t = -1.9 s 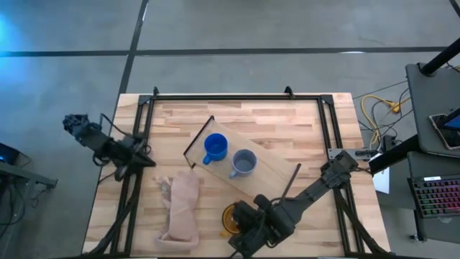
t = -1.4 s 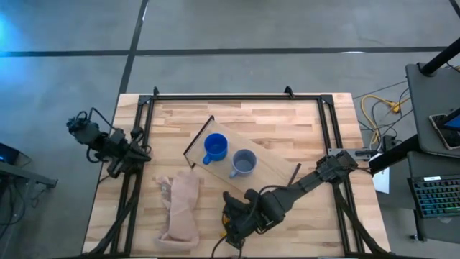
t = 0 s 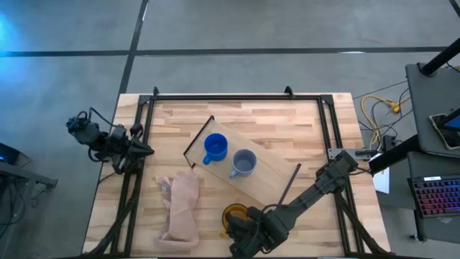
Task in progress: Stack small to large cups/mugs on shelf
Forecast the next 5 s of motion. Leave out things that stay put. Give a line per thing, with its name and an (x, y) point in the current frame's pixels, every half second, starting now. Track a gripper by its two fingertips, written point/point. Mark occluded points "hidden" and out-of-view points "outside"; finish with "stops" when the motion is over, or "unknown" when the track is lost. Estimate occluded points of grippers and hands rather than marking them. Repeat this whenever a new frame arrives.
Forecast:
amber glass mug: (235, 219) (235, 219) (235, 219) (235, 219) (236, 217) (239, 218) (243, 220) (252, 211) (263, 196) (265, 190) (268, 184)
robot's right gripper: (236, 243)/(238, 237) (238, 242)/(240, 232) (238, 242)/(240, 232) (232, 238)/(233, 228) (233, 233)/(235, 227) (234, 228)/(234, 227) (238, 239)/(238, 239) (242, 234)/(242, 233) (259, 213)/(260, 212) (259, 204)/(259, 204) (264, 198)/(264, 198)

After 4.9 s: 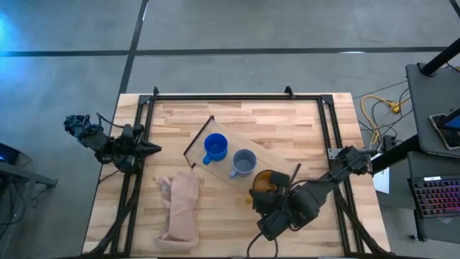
amber glass mug: (266, 186) (275, 179) stops
robot's right gripper: (263, 200)/(263, 200) (272, 194)/(272, 194) (271, 195)/(271, 194) (272, 197)/(272, 195) (273, 195)/(273, 194) (271, 198)/(272, 192) (274, 194)/(275, 188) (266, 199)/(266, 198) (248, 191)/(248, 191) (254, 184)/(254, 184) (256, 187)/(256, 187)

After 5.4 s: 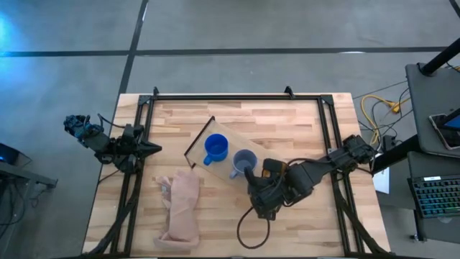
robot's left gripper: (162, 149)/(162, 149) (162, 149)/(162, 149) (162, 150)/(162, 150) (162, 152)/(162, 152) (162, 153)/(162, 153) (161, 153)/(161, 153) (161, 153)/(161, 153) (131, 136)/(131, 136) (123, 135)/(123, 135) (116, 158)/(116, 158) (110, 162)/(110, 162)
robot's right gripper: (258, 191)/(258, 191) (254, 181)/(254, 181) (265, 164)/(265, 164) (296, 153)/(296, 153) (294, 163)/(294, 163) (286, 167)/(286, 167) (297, 152)/(297, 152) (293, 113)/(293, 113) (288, 152)/(288, 152) (275, 186)/(275, 186) (301, 156)/(301, 156)

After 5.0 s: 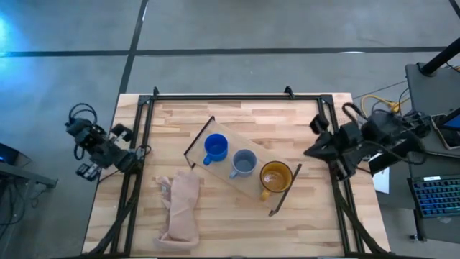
robot's left gripper: (110, 162)/(110, 162) (146, 147)/(146, 147) (124, 154)/(124, 154) (98, 140)/(98, 140) (42, 97)/(42, 97) (78, 102)/(78, 102) (101, 102)/(101, 102) (127, 117)/(127, 117) (142, 124)/(142, 124) (156, 132)/(156, 132) (176, 140)/(176, 140)
robot's right gripper: (301, 156)/(301, 156) (290, 132)/(290, 131) (307, 122)/(307, 122) (328, 121)/(328, 121) (357, 117)/(357, 117) (353, 109)/(353, 109) (348, 108)/(348, 108) (330, 116)/(330, 116) (324, 120)/(324, 120) (322, 122)/(322, 122) (303, 126)/(303, 126)

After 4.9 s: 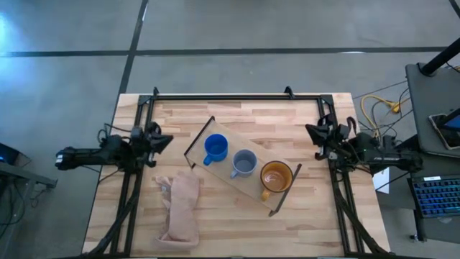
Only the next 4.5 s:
robot's left gripper: (172, 137)/(172, 137) (182, 145)/(182, 145) stops
robot's right gripper: (307, 124)/(307, 124) (292, 136)/(292, 136) (288, 140)/(288, 140) stops

